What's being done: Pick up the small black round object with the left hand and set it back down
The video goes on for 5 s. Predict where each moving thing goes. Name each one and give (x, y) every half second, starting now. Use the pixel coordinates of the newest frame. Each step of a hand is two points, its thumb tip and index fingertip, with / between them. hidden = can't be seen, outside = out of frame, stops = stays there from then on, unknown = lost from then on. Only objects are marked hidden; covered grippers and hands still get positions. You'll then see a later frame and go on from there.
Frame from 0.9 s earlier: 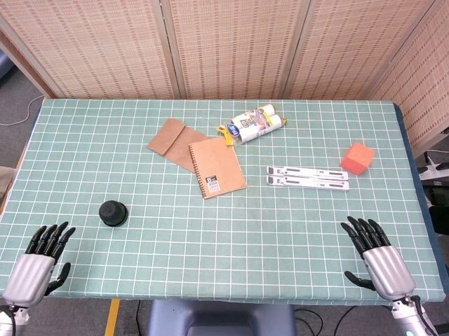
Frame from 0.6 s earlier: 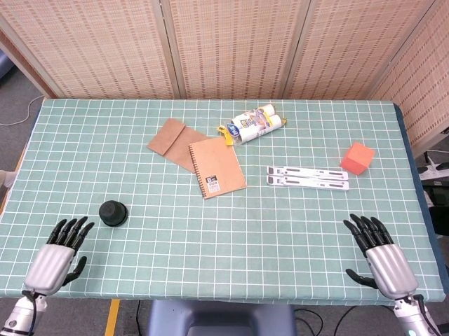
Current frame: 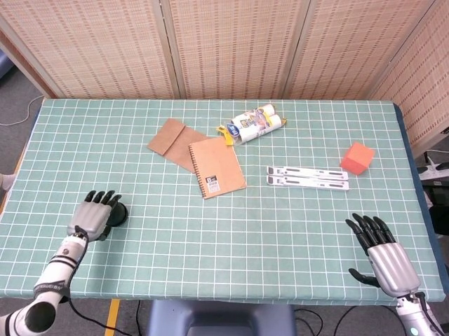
black dice cup cover: (112, 213) (112, 213) (112, 213) (112, 213) (111, 213) (111, 213) (119, 211) (145, 200) (118, 212) (115, 208) (120, 205)
black round base with dice: (115, 215) (115, 215) (115, 215) (115, 215) (113, 215) (113, 215) (122, 213) (156, 202) (124, 214) (120, 210) (126, 207)
left robot hand: (102, 239)/(121, 195) (121, 229)/(138, 191) (121, 228)/(135, 194) (115, 227)/(127, 197) (112, 227)/(121, 201) (112, 226)/(122, 203) (119, 223)/(130, 201) (142, 209)/(156, 187) (114, 223)/(130, 201) (114, 220)/(126, 197) (117, 217)/(130, 193)

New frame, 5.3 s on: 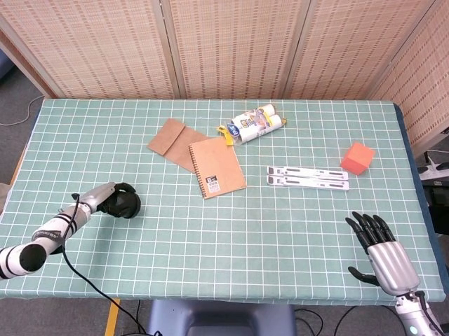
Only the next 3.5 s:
black dice cup cover: (125, 204) (105, 201) (107, 206) (108, 208) (107, 207) (108, 205) (109, 199) (91, 195)
black round base with dice: (132, 206) (109, 202) (110, 208) (111, 209) (110, 209) (111, 207) stops
left robot hand: (119, 215)/(135, 191) (104, 215)/(115, 189) (107, 221)/(119, 190) (108, 223)/(121, 188) (103, 224)/(117, 189) (99, 223)/(112, 191) (100, 217)/(111, 185) (83, 212)/(90, 181)

